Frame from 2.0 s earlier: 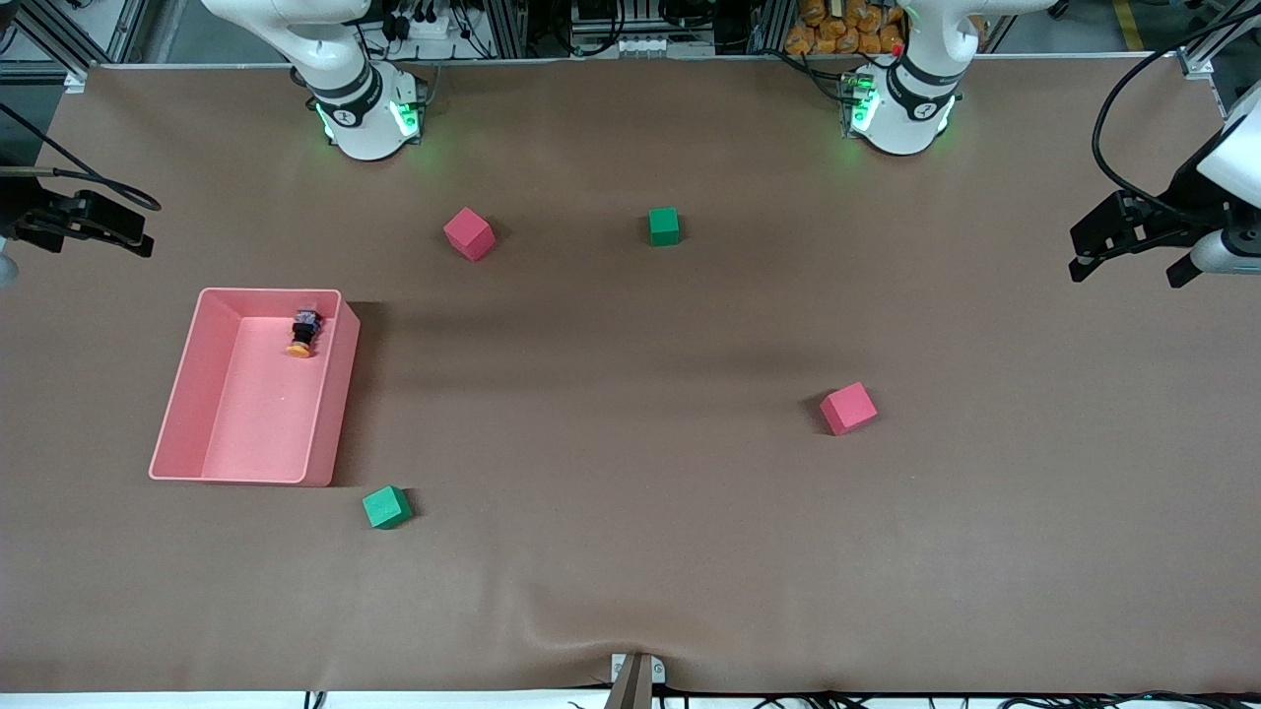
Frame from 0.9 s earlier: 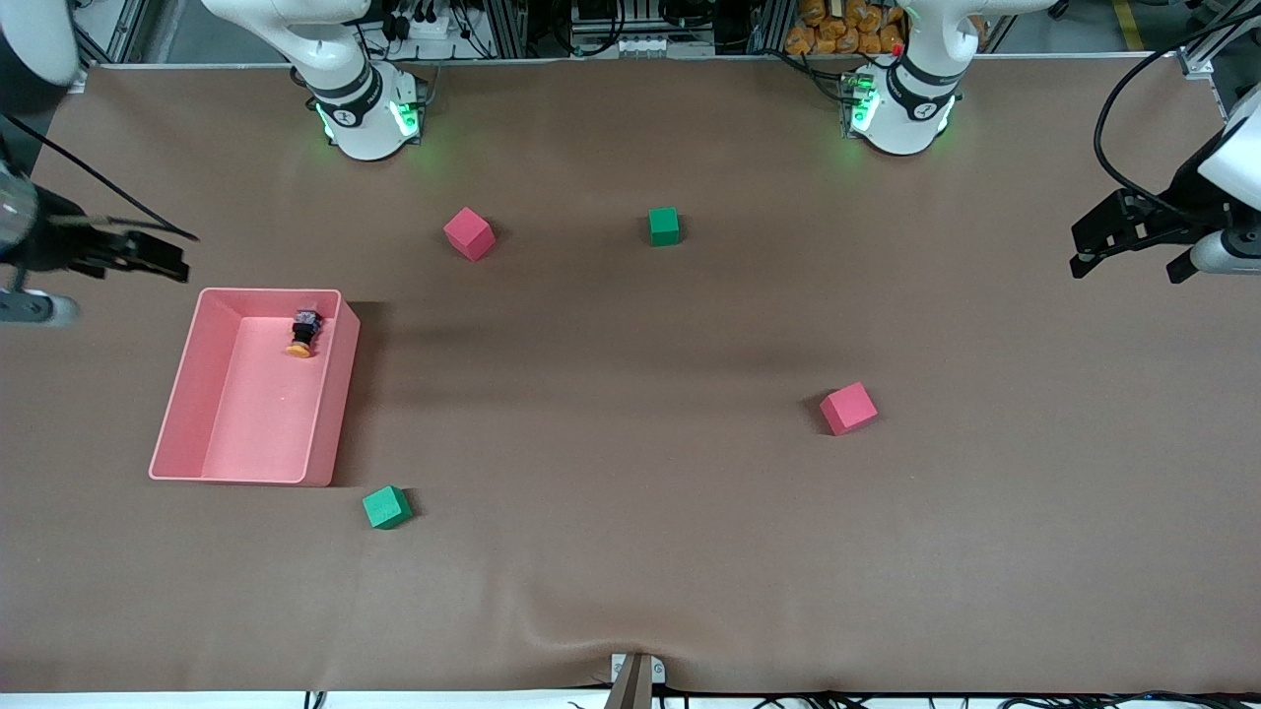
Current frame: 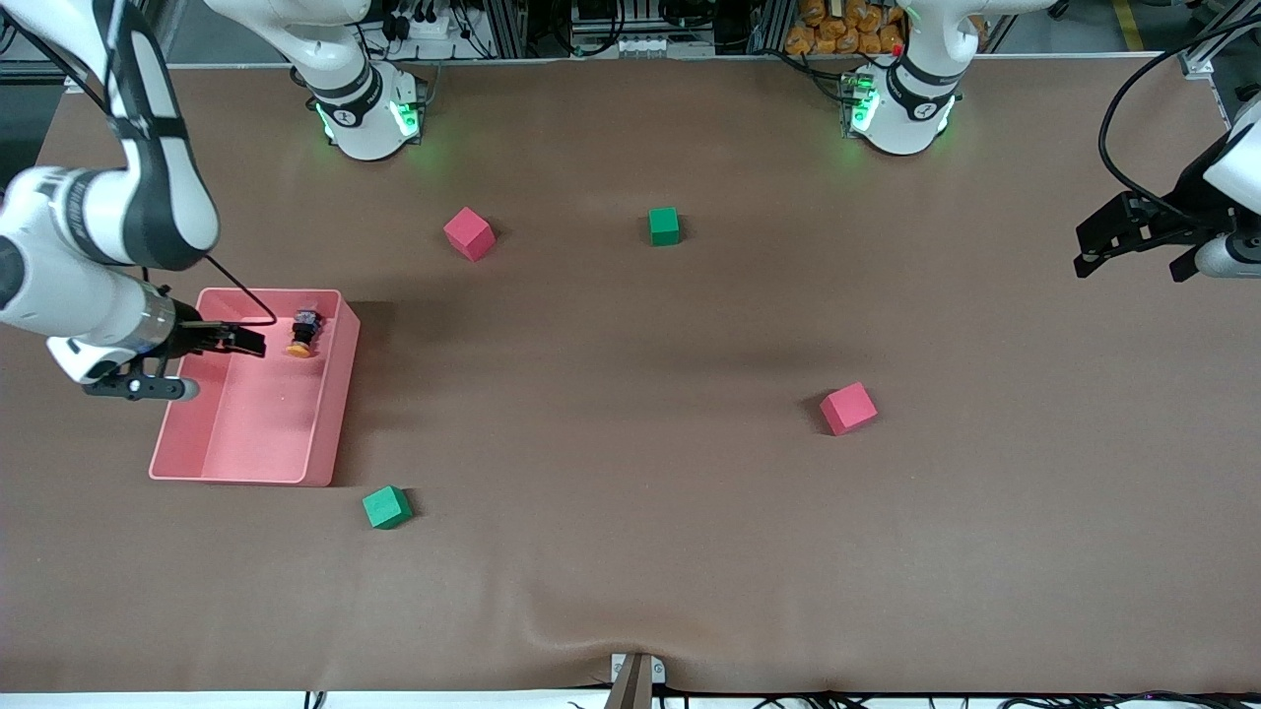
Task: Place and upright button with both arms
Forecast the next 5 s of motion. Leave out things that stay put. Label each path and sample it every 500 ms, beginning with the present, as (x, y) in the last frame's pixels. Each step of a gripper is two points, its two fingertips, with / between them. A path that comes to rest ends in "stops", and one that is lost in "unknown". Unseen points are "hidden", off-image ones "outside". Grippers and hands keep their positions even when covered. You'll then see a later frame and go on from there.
black push button with orange cap: (303, 331) (303, 331) (303, 331) (303, 331) (303, 331) (303, 331) (303, 331) (303, 331) (293, 338) (258, 354) (358, 364)
robot's right gripper: (200, 347)/(258, 350) (244, 350)/(294, 350) (262, 350)/(310, 351) (268, 351)/(315, 351) (269, 350)/(316, 351) (271, 339)/(317, 339) (272, 332)/(318, 332) (288, 331)/(314, 331) (286, 336)/(307, 335) (248, 350)/(272, 349) (323, 368)/(350, 359)

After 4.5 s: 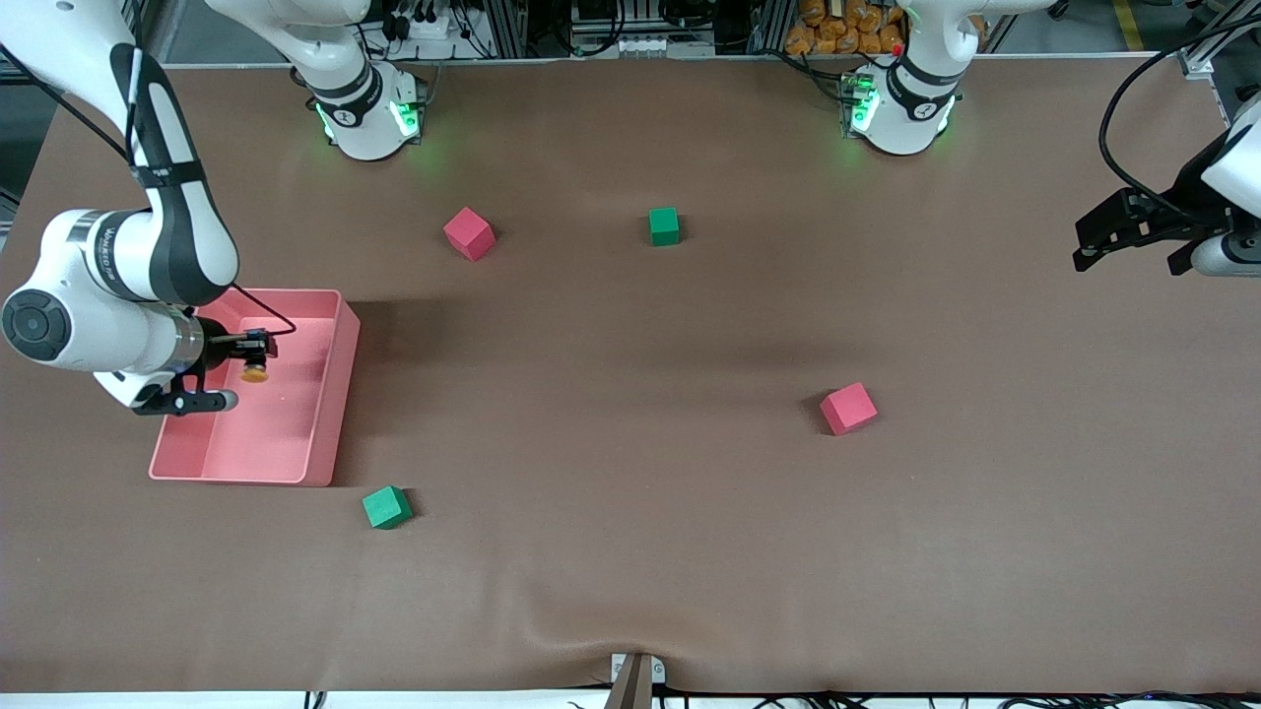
black push button with orange cap: (256, 354) (362, 364) (472, 377) (594, 408) (652, 400) stops
robot's left gripper: (1080, 265)/(1168, 267) (1079, 266)/(1167, 268) (1079, 267)/(1167, 269) (1076, 269)/(1163, 271) (1073, 270)/(1160, 272) (1071, 272)/(1157, 274) (1068, 273)/(1154, 276) (1025, 286)/(1106, 292) (890, 325)/(963, 335) (775, 358)/(839, 364) (680, 384)/(738, 380)
robot's right gripper: (247, 352)/(272, 350) (330, 368)/(356, 359) (452, 391)/(476, 378) (570, 422)/(595, 413) (633, 402)/(656, 396) (634, 394)/(670, 387) (624, 400)/(676, 389) (538, 418)/(593, 413) (460, 392)/(517, 390) (385, 389)/(439, 385) (293, 399)/(349, 393)

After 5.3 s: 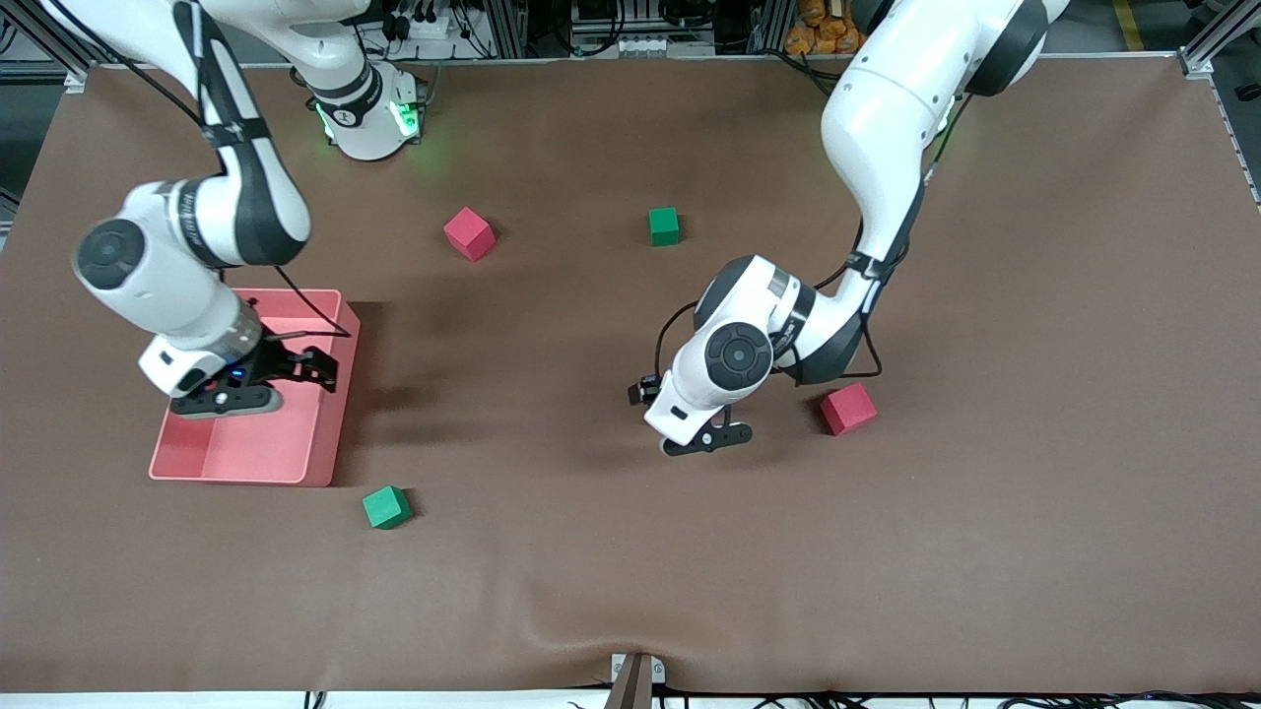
black push button with orange cap: hidden hidden hidden hidden hidden hidden hidden (607, 382) (613, 341) (626, 342) (638, 343)
robot's left gripper: (644, 398)/(697, 388) (626, 408)/(675, 396) (626, 404)/(667, 395) (630, 406)/(666, 398) (632, 404)/(663, 397) (636, 403)/(658, 398) (626, 408)/(650, 403) (587, 377)/(612, 371) (598, 340)/(620, 329) (600, 330)/(621, 318) (627, 354)/(646, 341)
robot's right gripper: (271, 393)/(329, 387) (190, 367)/(254, 358) (102, 297)/(178, 287) (45, 260)/(124, 261) (37, 259)/(115, 266) (36, 259)/(115, 265) (39, 258)/(118, 264) (41, 255)/(119, 261) (24, 244)/(105, 251) stops

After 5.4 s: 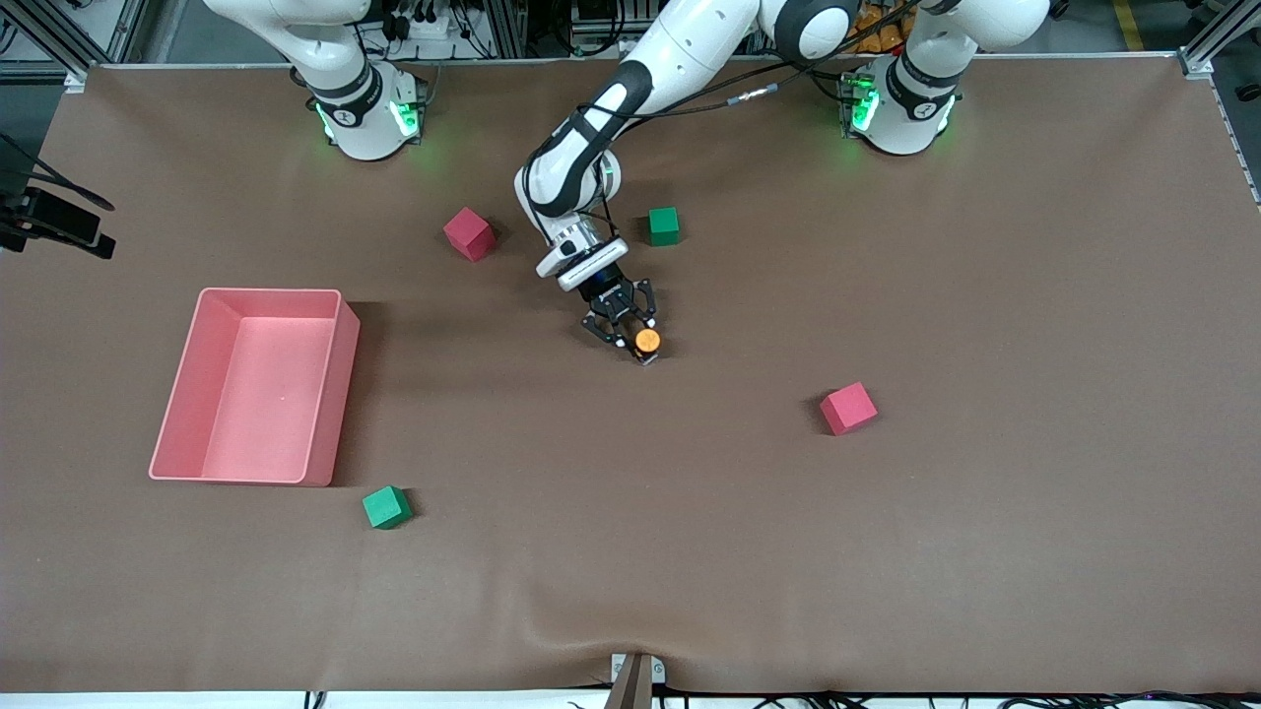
robot's left gripper: (637, 355)/(656, 343) (635, 355)/(657, 341) (617, 351)/(660, 324) (607, 319)/(648, 289) (617, 321)/(663, 287) (643, 359)/(693, 326) (693, 384)/(756, 355) (776, 423)/(847, 398) (811, 427)/(885, 408) (913, 385)/(993, 371) (1020, 271)/(1107, 262)

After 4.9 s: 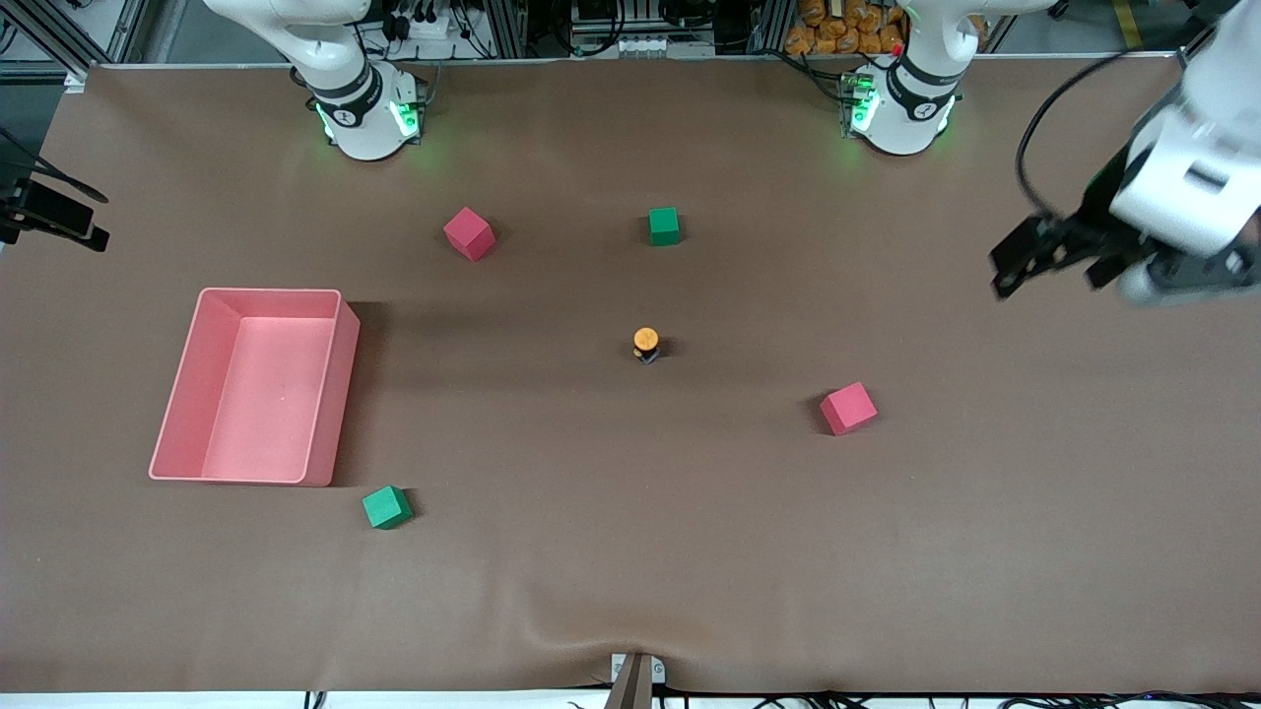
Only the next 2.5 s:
robot's left gripper: (1002, 291)/(1088, 280) (1107, 256)/(1189, 251) (1105, 271)/(1187, 268) stops

